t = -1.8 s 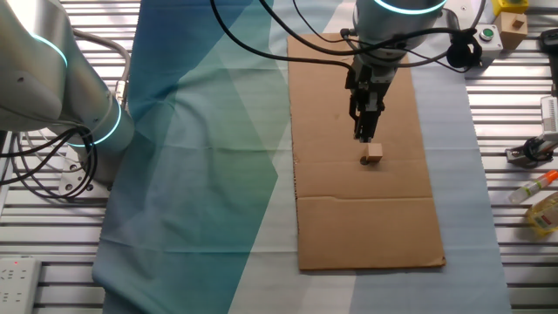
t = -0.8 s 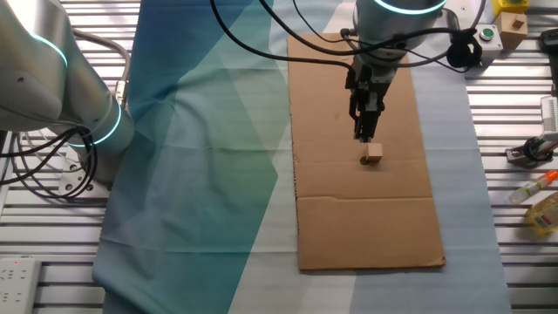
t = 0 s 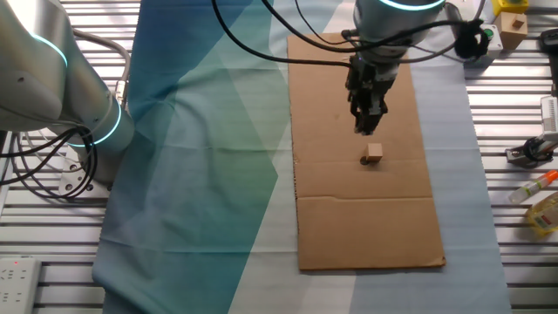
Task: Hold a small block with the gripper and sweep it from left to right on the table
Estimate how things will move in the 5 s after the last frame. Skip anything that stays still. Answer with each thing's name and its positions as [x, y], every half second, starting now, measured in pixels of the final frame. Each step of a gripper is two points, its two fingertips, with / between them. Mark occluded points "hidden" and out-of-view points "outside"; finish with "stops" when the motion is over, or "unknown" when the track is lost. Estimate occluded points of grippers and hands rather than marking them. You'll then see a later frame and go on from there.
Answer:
gripper: [352, 99]/[361, 130] [353, 112]/[358, 121] [355, 116]/[355, 116] stops

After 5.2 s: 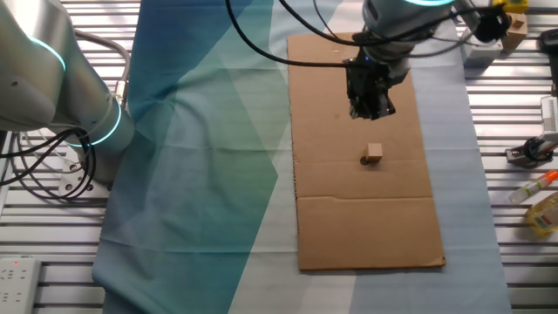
gripper: [355, 115]/[355, 115] [357, 115]/[357, 115] [356, 115]/[356, 115] [353, 117]/[353, 117] [361, 118]/[361, 118] [384, 116]/[384, 116] [385, 120]/[386, 122] [381, 120]/[390, 133] [378, 111]/[394, 145] [379, 117]/[393, 142] [375, 119]/[396, 140]

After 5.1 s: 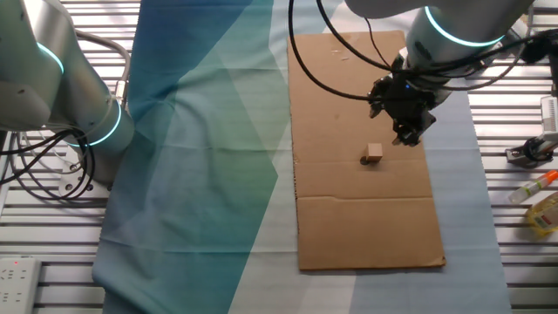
gripper: [375, 119]/[396, 140] [372, 125]/[397, 141] [371, 130]/[396, 145] [369, 132]/[395, 146] [368, 134]/[395, 146] [366, 138]/[393, 148] [364, 141]/[390, 150] stops

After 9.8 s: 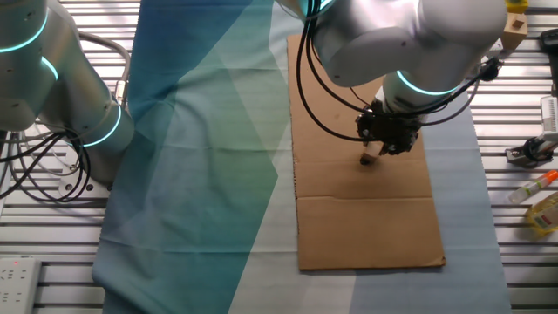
small wooden block: [371, 152] [371, 151] [370, 151] [370, 150] [368, 145] [365, 136] [363, 125] [360, 111] [356, 100] [354, 96] [353, 93]
gripper: [369, 146]/[379, 153] [369, 144]/[379, 152] [369, 144]/[378, 152] [368, 143]/[378, 151] [368, 140]/[377, 148] [366, 131]/[375, 139] [364, 119]/[372, 128] [362, 105]/[369, 114] [359, 94]/[366, 103] [358, 91]/[363, 101] [357, 88]/[362, 97]

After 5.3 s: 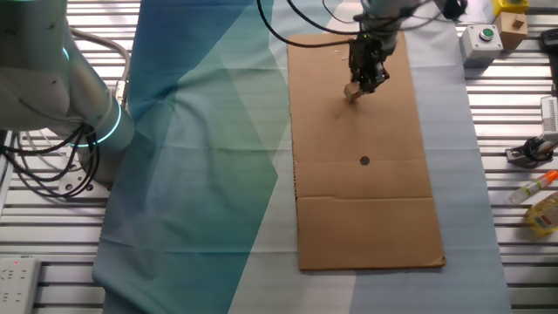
gripper: [356, 85]/[360, 94] [355, 84]/[360, 93] [355, 83]/[360, 92] [354, 83]/[359, 92] [354, 83]/[359, 92] [353, 82]/[360, 94] [352, 81]/[360, 94] [350, 74]/[357, 87] [348, 73]/[352, 80] [348, 82]/[349, 83] [348, 84]/[348, 84]

